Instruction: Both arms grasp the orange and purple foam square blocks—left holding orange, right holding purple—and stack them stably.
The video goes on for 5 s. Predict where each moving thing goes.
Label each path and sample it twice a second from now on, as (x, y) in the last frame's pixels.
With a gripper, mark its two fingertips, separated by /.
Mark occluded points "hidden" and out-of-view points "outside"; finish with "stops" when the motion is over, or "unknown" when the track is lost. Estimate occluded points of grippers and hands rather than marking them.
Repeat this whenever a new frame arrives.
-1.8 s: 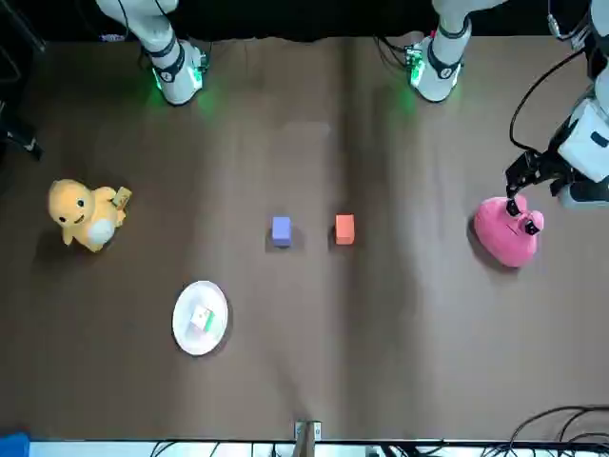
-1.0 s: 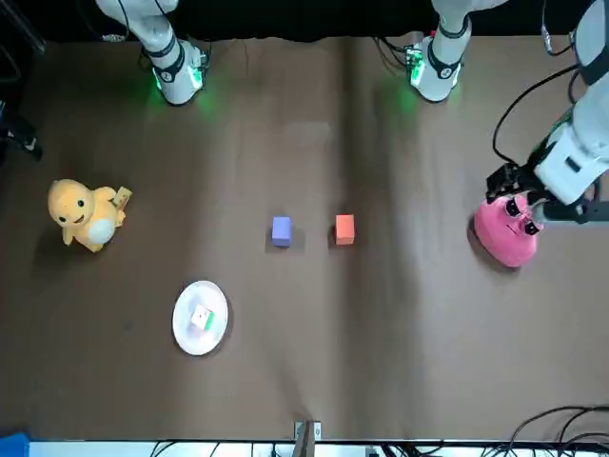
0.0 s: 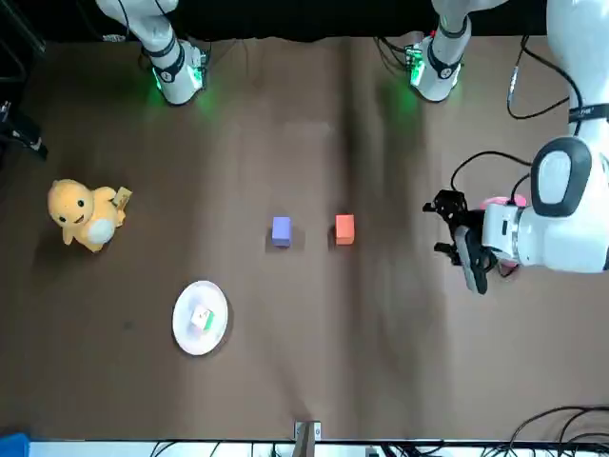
left gripper: (46, 157)/(9, 161) (90, 173)/(51, 181) (113, 179)/(79, 201) (143, 184)/(121, 222) (173, 187)/(164, 239) (201, 193)/(202, 243) (229, 205)/(236, 249) (248, 216)/(255, 254) (259, 220)/(266, 256) (265, 219)/(271, 254) (269, 214)/(276, 248)
right gripper: (422, 208)/(434, 248) (413, 213)/(408, 258) (400, 216)/(391, 255) (386, 215)/(379, 252) (370, 214)/(367, 249) (361, 215)/(359, 249) (357, 214)/(356, 248) (355, 210)/(354, 244) (352, 210)/(351, 243) (347, 212)/(346, 245) (343, 215)/(339, 243)

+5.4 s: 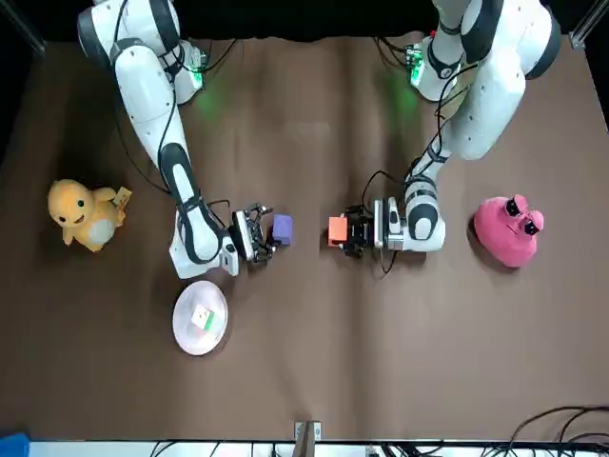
purple foam block: (283, 229) (285, 227) (285, 230) (285, 236) (289, 236) (298, 231) (307, 226) (313, 223) stops
orange foam block: (338, 231) (319, 234) (314, 233) stops
left gripper: (273, 210)/(281, 243) (277, 214)/(285, 240) (277, 220)/(285, 242) (276, 225)/(285, 248) (280, 225)/(288, 248) (290, 220)/(298, 243) (300, 214)/(307, 237) (305, 212)/(312, 235) stops
right gripper: (340, 217)/(333, 242) (322, 219)/(315, 245) (318, 218)/(309, 243) stops

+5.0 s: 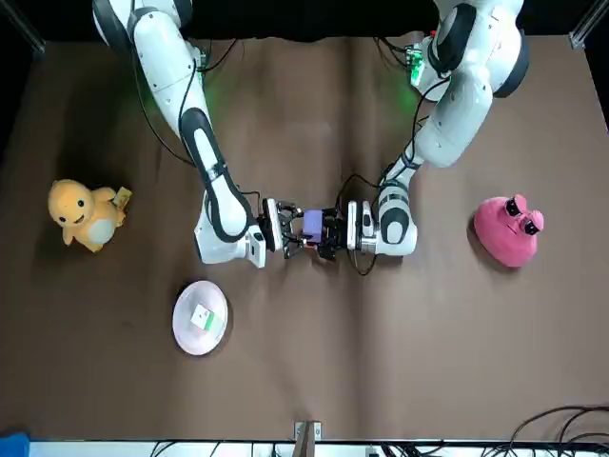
left gripper: (304, 214)/(312, 237) (304, 213)/(312, 236) (304, 213)/(312, 236) (304, 213)/(312, 236) (304, 212)/(311, 238) (303, 210)/(307, 245) (301, 209)/(302, 250) (292, 217)/(294, 256) (273, 230)/(276, 268) (252, 246)/(253, 286) (226, 259)/(219, 297)
right gripper: (317, 217)/(308, 243) (317, 217)/(308, 243) (317, 217)/(308, 243) (317, 217)/(308, 243) (317, 217)/(309, 245) (318, 215)/(311, 250) (319, 215)/(313, 254) (320, 219)/(315, 258) (323, 225)/(318, 262) (326, 226)/(322, 262) (340, 230)/(340, 267)

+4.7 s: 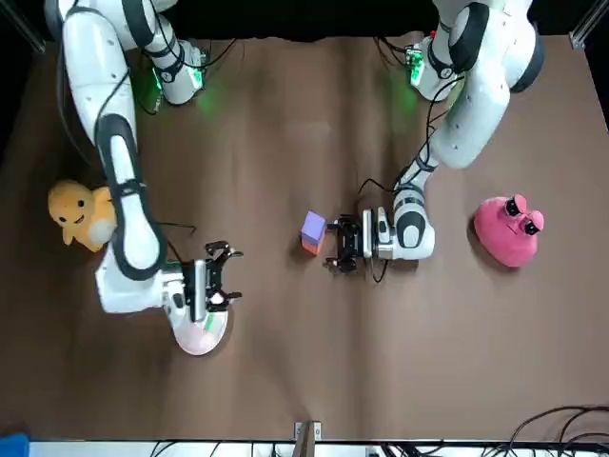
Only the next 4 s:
left gripper: (244, 254)/(242, 295) (211, 261)/(200, 297) (180, 240)/(153, 268) (131, 200)/(92, 215) (80, 154)/(36, 158) (73, 146)/(29, 147) (58, 159)/(15, 158) (53, 158)/(10, 156) (50, 157)/(8, 155)
right gripper: (327, 226)/(324, 262) (352, 234)/(353, 271) (373, 238)/(375, 279) (403, 237)/(411, 276) (440, 217)/(460, 239) (486, 184)/(514, 201) (515, 155)/(555, 161) (518, 168)/(557, 169) (520, 175)/(559, 174)

